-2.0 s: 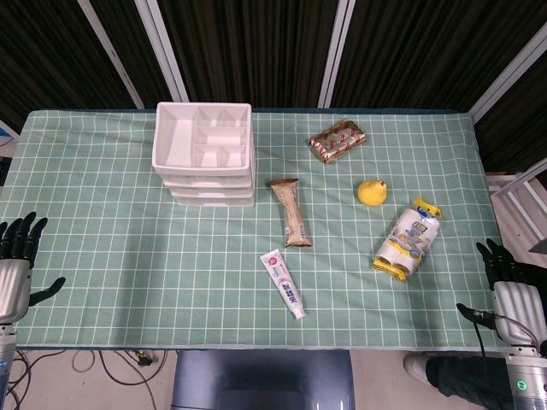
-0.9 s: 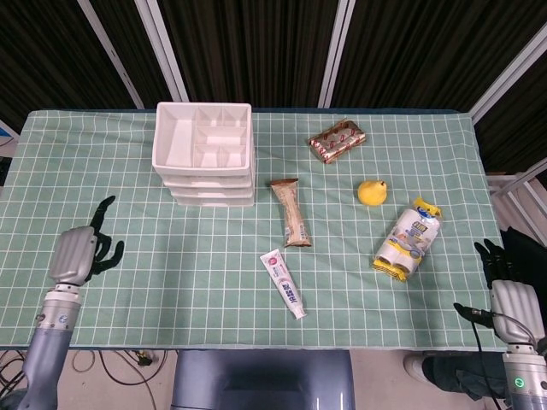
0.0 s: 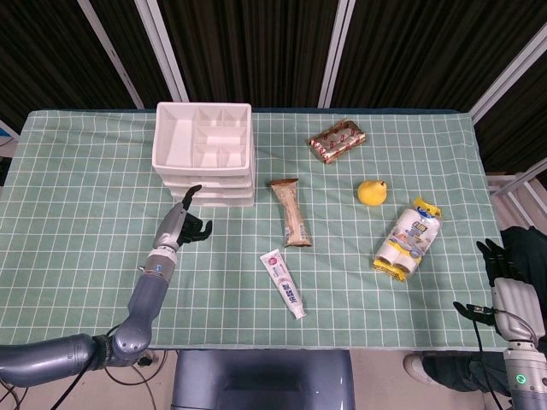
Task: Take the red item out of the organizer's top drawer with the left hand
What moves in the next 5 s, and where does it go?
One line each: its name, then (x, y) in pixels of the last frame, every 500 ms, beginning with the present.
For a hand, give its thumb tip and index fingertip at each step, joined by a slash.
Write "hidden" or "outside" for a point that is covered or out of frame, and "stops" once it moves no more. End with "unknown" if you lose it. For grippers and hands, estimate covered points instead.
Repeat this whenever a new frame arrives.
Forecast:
clear plastic drawer: (206, 152) (206, 152) (206, 152) (208, 152) (209, 156) (209, 161) (208, 162) (208, 162) (208, 163) (208, 165) (208, 174)
tiny soccer ball: hidden hidden hidden hidden hidden (206, 186) (202, 178) (203, 178) (206, 181) (209, 187) (209, 198)
left robot hand: (210, 222)/(201, 186) (222, 220)/(214, 185) (226, 214)/(217, 183) (230, 210)/(224, 184) (230, 213)/(227, 189) (229, 220)/(228, 196) (225, 223)/(227, 201) (216, 223)/(221, 199) (203, 211)/(209, 185) (195, 207)/(199, 186) (194, 215)/(199, 201)

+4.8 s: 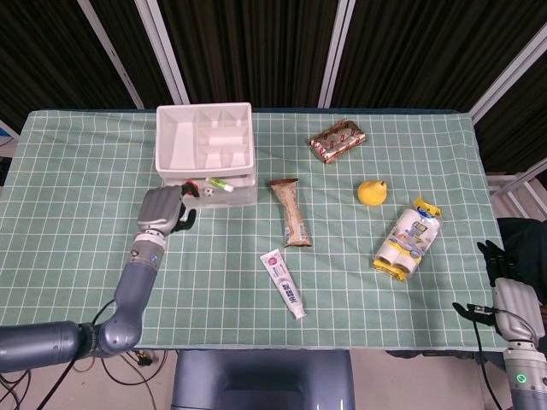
red bottle cap: (191, 188) (191, 203) (191, 214) (195, 220) (197, 223) stops
clear plastic drawer: (208, 168) (209, 182) (210, 194) (212, 197) stops
tiny soccer ball: (209, 192) (209, 206) (209, 219) (212, 221) (211, 222) stops
left robot hand: (194, 210)/(198, 196) (193, 222)/(199, 210) (193, 234)/(199, 223) (195, 236)/(202, 212) (196, 232)/(204, 203) (192, 224)/(209, 197) (191, 224)/(211, 203) (192, 225)/(206, 213) (191, 225)/(204, 217) stops

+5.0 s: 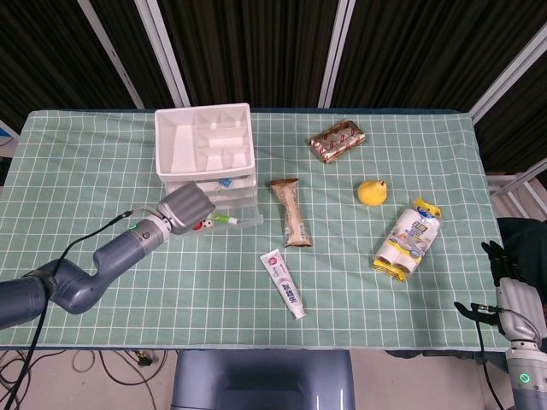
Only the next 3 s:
red bottle cap: (197, 224) (203, 211) (187, 229) (158, 276) (169, 282) stops
tiny soccer ball: (208, 223) (206, 223) hidden (182, 231) stops
left robot hand: (192, 226)/(202, 219) (197, 214)/(208, 205) (181, 232)/(192, 222) (153, 279)/(163, 269) (164, 285)/(174, 275) (166, 285)/(177, 275) (156, 278)/(174, 251)

